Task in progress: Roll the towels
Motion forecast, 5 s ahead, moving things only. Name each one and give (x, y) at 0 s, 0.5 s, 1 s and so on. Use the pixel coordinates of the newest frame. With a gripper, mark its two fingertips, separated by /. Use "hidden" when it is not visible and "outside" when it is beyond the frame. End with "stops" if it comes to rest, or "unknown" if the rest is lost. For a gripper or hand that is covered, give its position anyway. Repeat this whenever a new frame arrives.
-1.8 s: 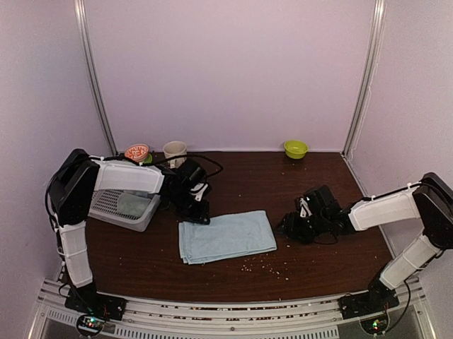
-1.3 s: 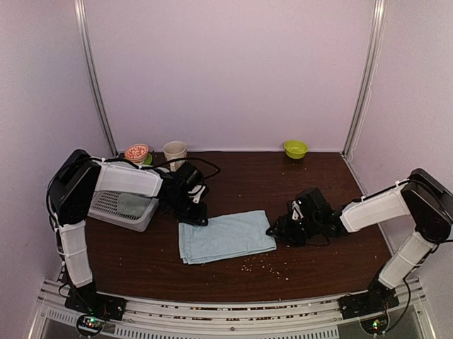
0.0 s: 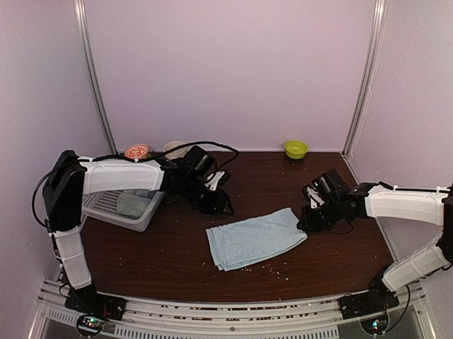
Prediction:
light blue towel: (255, 239) (251, 242) (248, 245) (246, 246) (246, 246) (246, 246) (246, 246) (246, 246) (247, 246) (242, 249) (239, 251)
robot's left gripper: (224, 214)/(234, 214) (227, 232)/(235, 232) (225, 241)/(228, 241) (226, 242)/(226, 242) (227, 233)/(233, 234) (251, 216)/(255, 215) (262, 222)/(267, 220) (262, 231)/(267, 229) (262, 231)/(264, 230) (257, 231)/(258, 231) (252, 222)/(255, 221)
robot's right gripper: (298, 226)/(298, 226) (283, 235)/(284, 235) (273, 243)/(274, 243) (262, 247)/(263, 246) (255, 253)/(264, 251) (255, 252)/(266, 250) (255, 252)/(266, 249) (256, 252)/(267, 249) (265, 240)/(275, 238) (266, 255)/(270, 254) (265, 256)/(270, 254)

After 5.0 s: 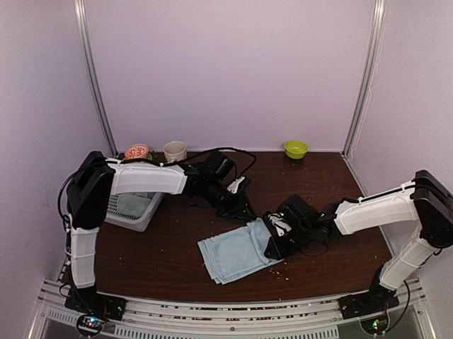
light blue towel: (239, 251) (239, 251) (239, 251) (239, 251) (239, 251) (239, 253) (236, 252) (234, 252) (235, 250) (262, 236) (256, 239)
robot's left gripper: (252, 220)/(255, 219) (257, 215)/(259, 215) (254, 230)/(255, 230) (251, 233)/(251, 233) (251, 233)/(251, 233) (249, 234)/(249, 234) (248, 234)/(248, 234) (247, 234)/(247, 234) (243, 234)/(245, 234) (232, 233)/(237, 233) (230, 236)/(234, 236)
robot's right gripper: (265, 256)/(270, 254) (263, 256)/(269, 254) (262, 256)/(269, 253) (259, 252)/(263, 250) (265, 266)/(274, 262) (269, 235)/(281, 237) (261, 240)/(269, 244) (254, 243)/(261, 248) (261, 246)/(262, 247) (282, 231)/(284, 231) (275, 231)/(277, 230)

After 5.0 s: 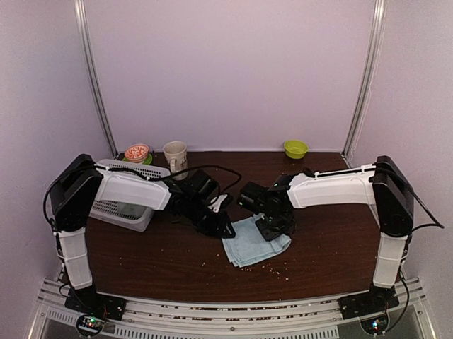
light blue towel: (256, 239) (253, 241) (251, 241) (247, 241) (244, 241) stops
robot's left gripper: (230, 236)/(234, 236) (235, 238)/(236, 238) (235, 238)/(235, 238) (235, 238)/(235, 238) (224, 235)/(230, 235) (231, 225)/(238, 224) (240, 223)/(246, 221) (240, 226)/(242, 225) (241, 225)/(242, 225) (235, 228)/(239, 226) (235, 212)/(239, 210)
robot's right gripper: (275, 231)/(277, 230) (271, 232)/(273, 231) (265, 230)/(271, 227) (251, 234)/(259, 231) (242, 242)/(253, 238) (237, 244)/(252, 239) (236, 243)/(250, 239) (236, 243)/(250, 239) (249, 232)/(257, 229) (251, 249)/(257, 246) (250, 250)/(257, 247)

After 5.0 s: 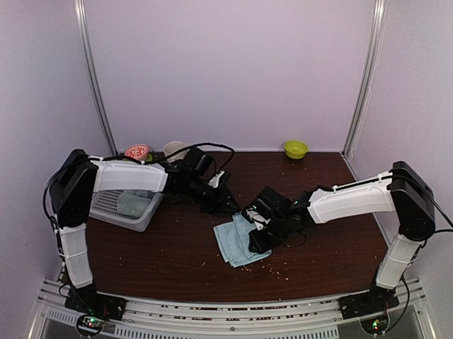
robot's left gripper: (235, 212)/(240, 210) (245, 217)/(248, 215) (244, 222)/(246, 221) (242, 223)/(244, 222) (240, 224)/(241, 223) (231, 228)/(234, 227) (223, 233)/(227, 231) (225, 232)/(229, 231) (235, 228)/(239, 227) (227, 232)/(230, 231) (217, 245)/(223, 243)
robot's right gripper: (250, 250)/(257, 247) (250, 250)/(256, 247) (253, 235)/(265, 232) (258, 233)/(269, 235) (249, 235)/(257, 239) (254, 233)/(256, 233) (258, 235)/(260, 234) (259, 236)/(261, 235) (257, 237)/(259, 236) stops

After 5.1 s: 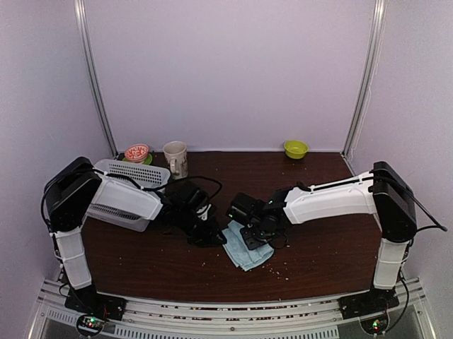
light blue towel: (247, 245) (246, 246) (244, 247) (241, 247) (238, 247) (239, 247) (240, 246) (240, 244) (233, 245) (222, 246) (221, 244)
robot's left gripper: (220, 244)/(226, 242) (227, 240)/(227, 240) (227, 240)/(227, 240) (219, 245)/(224, 243) (228, 230)/(232, 228) (235, 237)/(236, 236) (238, 236)/(238, 236) (237, 236)/(237, 236) (228, 238)/(232, 236) (215, 232)/(222, 230) (203, 247)/(207, 247)
robot's right gripper: (255, 238)/(258, 237) (252, 238)/(254, 237) (245, 241)/(247, 240) (239, 246)/(245, 243) (236, 246)/(242, 243) (232, 247)/(244, 242) (237, 241)/(252, 235) (250, 234)/(263, 233) (236, 240)/(249, 238) (231, 243)/(245, 239) (231, 242)/(245, 238)

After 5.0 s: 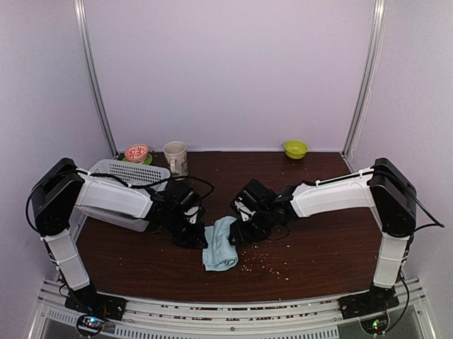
robot's left gripper: (204, 247)/(207, 247) (210, 247)/(210, 247) (207, 248)/(208, 248) (206, 225)/(210, 225) (212, 230)/(216, 229) (219, 228)/(222, 228) (220, 228)/(222, 227) (214, 232)/(214, 232) (215, 231)/(215, 231) (217, 232)/(217, 232) (205, 235)/(217, 234)
robot's right gripper: (230, 241)/(245, 238) (221, 237)/(236, 234) (216, 243)/(231, 240) (215, 243)/(229, 240) (214, 243)/(229, 240) (220, 239)/(235, 236) (216, 242)/(222, 240) (209, 261)/(213, 259) (216, 242)/(230, 240) (223, 247)/(238, 248) (224, 249)/(238, 250)

